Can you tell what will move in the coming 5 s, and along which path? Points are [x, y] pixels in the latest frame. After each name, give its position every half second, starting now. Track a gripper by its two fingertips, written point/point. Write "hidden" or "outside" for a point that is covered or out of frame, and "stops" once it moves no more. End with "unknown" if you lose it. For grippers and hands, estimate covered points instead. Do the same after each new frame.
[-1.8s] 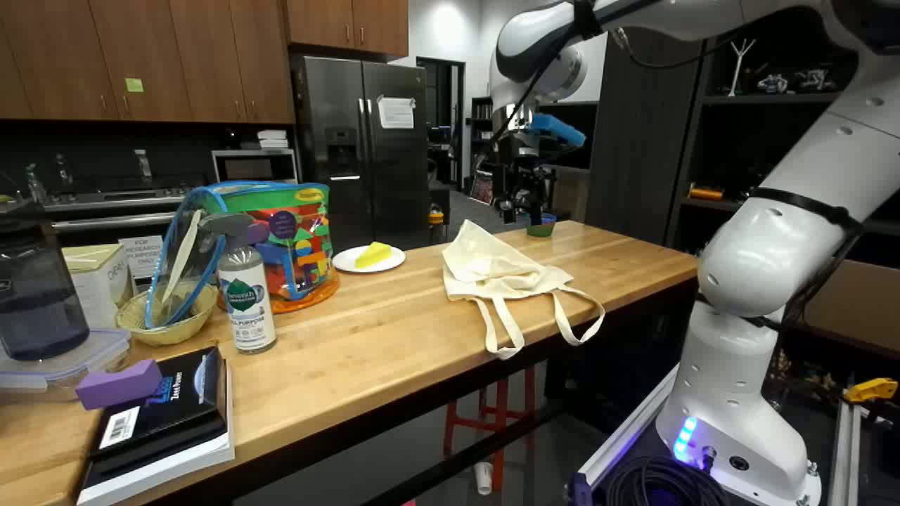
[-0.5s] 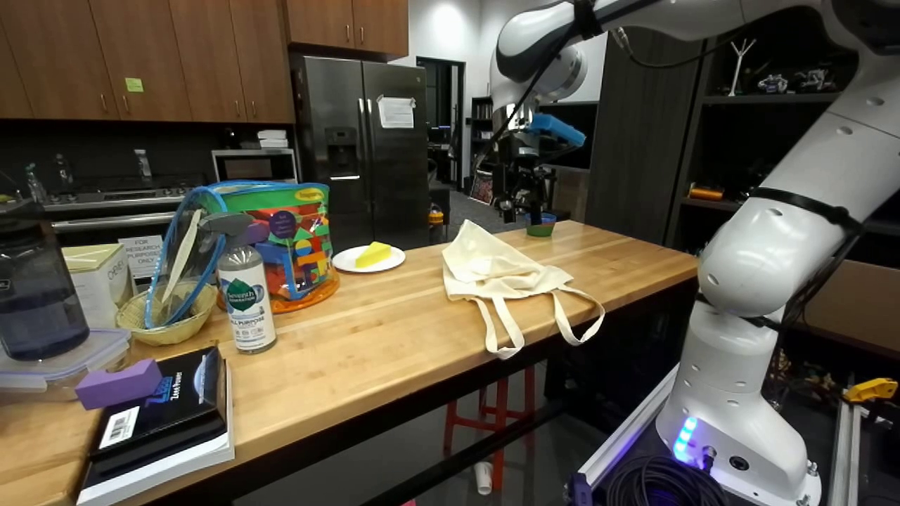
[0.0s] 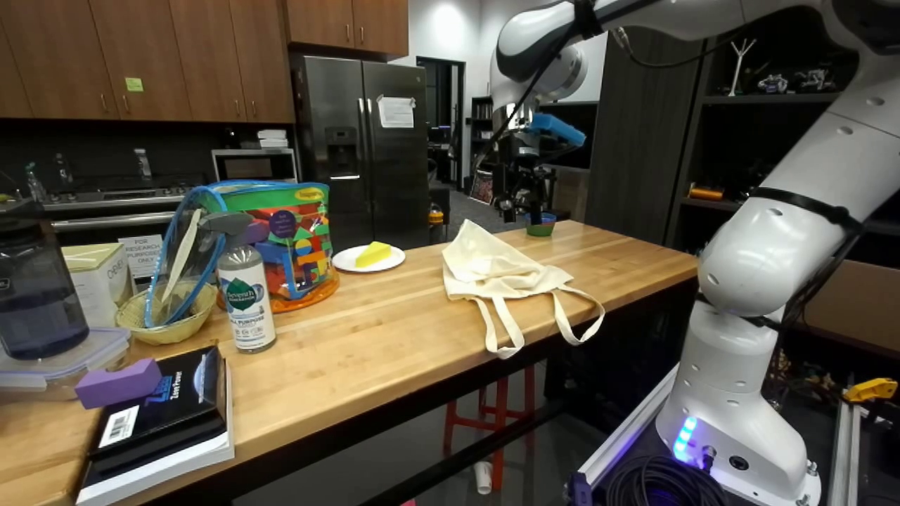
gripper: [535, 227]/[511, 225] [528, 237]/[503, 237] [509, 245]/[482, 248] [509, 252]/[481, 259] [511, 257]/[482, 265] [510, 257]/[482, 265] [511, 256]/[484, 265] [503, 251]/[475, 261] [503, 260]/[475, 272] stops

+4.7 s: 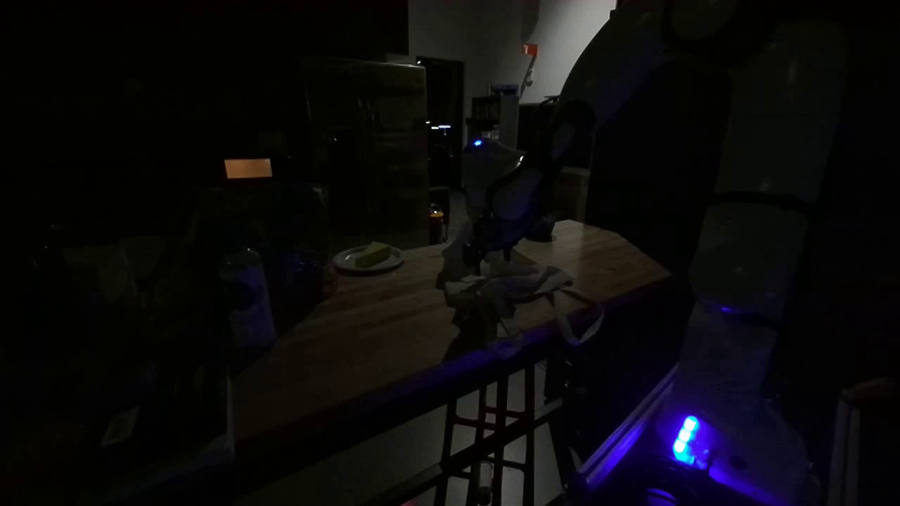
cream canvas tote bag: [503, 274] [503, 274] [503, 274] [503, 275] [497, 278] [488, 282] [470, 287] [447, 291] [425, 296] [431, 294] [452, 290]
gripper: [506, 261]/[479, 275] [506, 262]/[479, 275] [509, 263]/[482, 277] [504, 270]/[490, 277] [499, 274]/[498, 274] [490, 284]/[488, 285] [474, 277]/[472, 277] [439, 272]/[437, 273] [422, 265]/[421, 265] [444, 251]/[443, 251] [473, 251]/[472, 251]

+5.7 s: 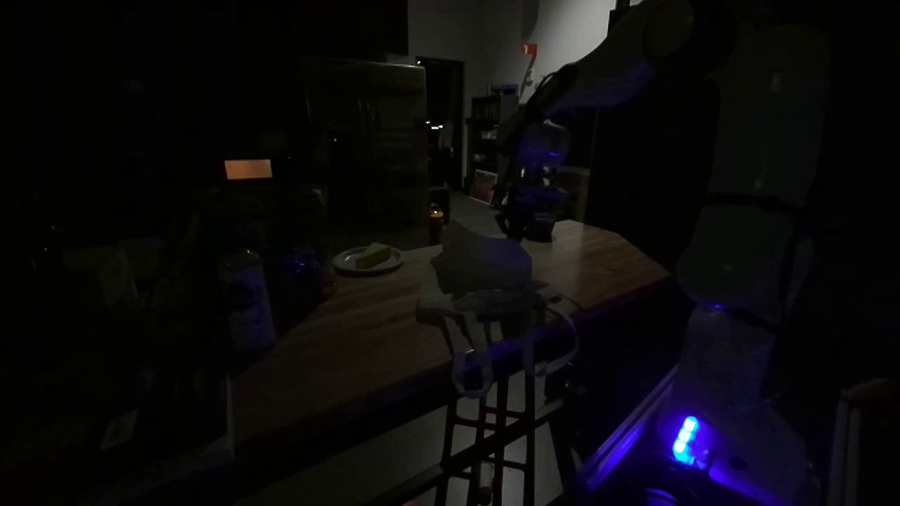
cream canvas tote bag: [488, 285] [508, 285] [508, 287] [499, 290] [480, 291] [463, 292] [446, 292] [443, 290] [454, 285] [479, 282] [503, 280]
gripper: [514, 252]/[512, 252] [533, 250]/[532, 250] [522, 248]/[521, 248] [492, 243]/[490, 243] [463, 240]/[462, 240] [437, 237]/[436, 237] [422, 239]/[421, 239] [442, 244]/[440, 244] [469, 240]/[467, 240] [500, 239]/[498, 239] [532, 240]/[531, 240]

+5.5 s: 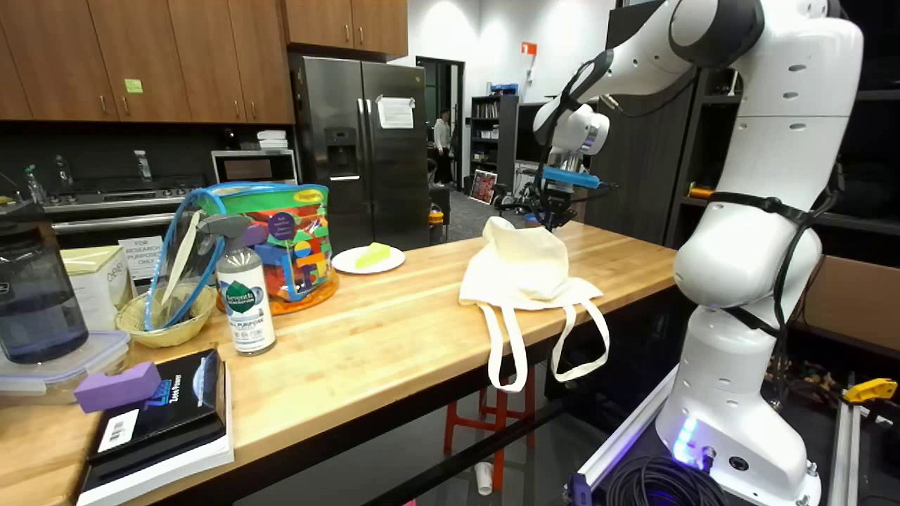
cream canvas tote bag: [526, 277] [519, 277] [513, 278] [504, 278] [468, 273] [434, 274] [424, 283] [447, 285] [475, 287] [514, 285] [533, 286]
white plate: [368, 259] [368, 259] [368, 259] [368, 259] [368, 259] [350, 257] [359, 447] [352, 488] [343, 505] stops
yellow wedge block: [373, 254] [373, 254] [373, 254] [373, 254] [373, 254] [350, 256] [370, 418] [366, 444] [359, 447] stops
gripper: [546, 241]/[545, 241] [532, 240]/[531, 239] [504, 235]/[503, 235] [474, 231]/[473, 231] [442, 222]/[441, 222] [411, 217]/[409, 216] [404, 235]/[402, 235] [439, 249]/[438, 249] [493, 253]/[491, 253] [534, 253]/[533, 253] [552, 254]/[551, 254]

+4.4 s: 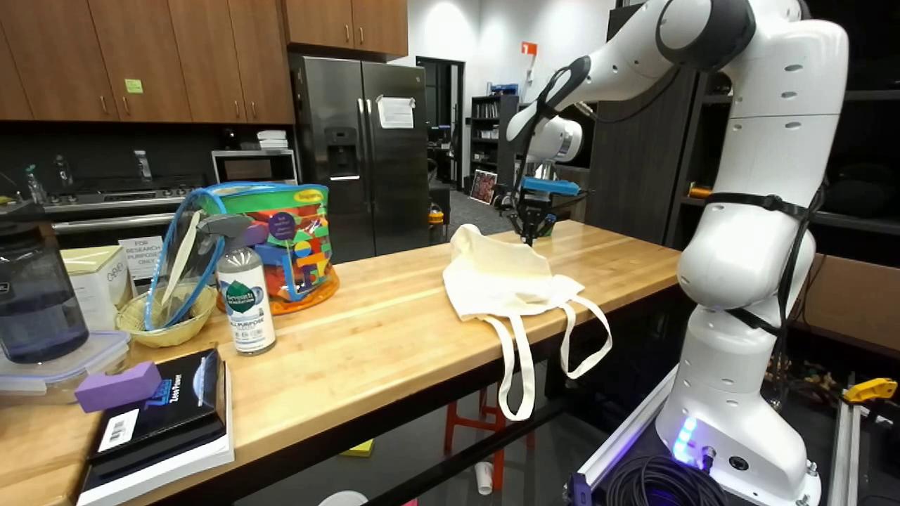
cream canvas tote bag: [509, 285] [531, 285] [533, 287] [526, 288] [502, 289] [482, 285] [477, 282] [479, 279] [487, 275] [502, 273] [519, 275]
gripper: [528, 253]/[526, 253] [552, 254]/[550, 254] [536, 253]/[535, 253] [495, 252]/[493, 251] [459, 252]/[457, 252] [441, 238]/[439, 238] [445, 231]/[443, 231] [463, 229]/[461, 228] [483, 223]/[482, 222] [510, 224]/[509, 223] [538, 231]/[536, 231]

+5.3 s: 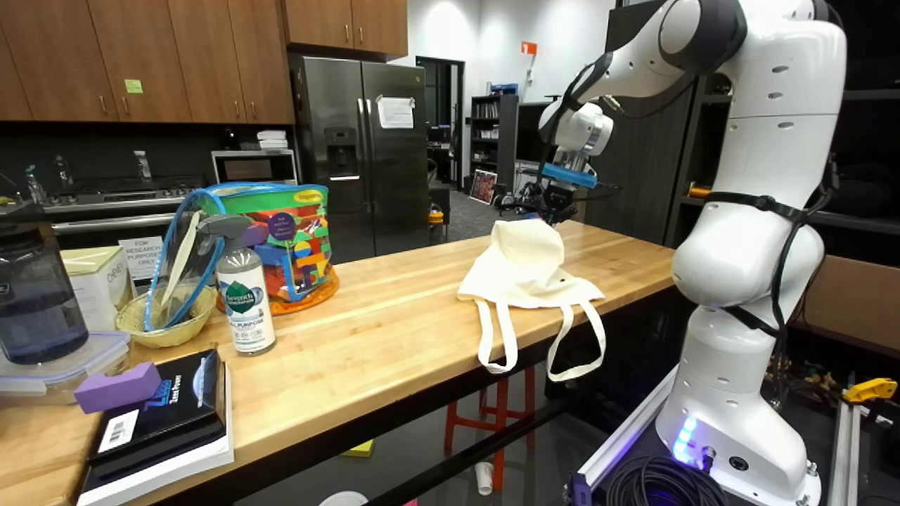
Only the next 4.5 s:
cream canvas tote bag: [527, 275] [527, 278] [522, 283] [507, 289] [480, 293] [463, 294] [458, 292] [466, 287] [488, 282] [515, 283]
gripper: [546, 235]/[545, 235] [548, 250]/[547, 250] [532, 260]/[530, 260] [490, 252]/[488, 252] [453, 248]/[452, 248] [427, 244]/[425, 244] [437, 242]/[435, 241] [458, 235]/[457, 235] [495, 235]/[493, 235] [535, 244]/[533, 244]

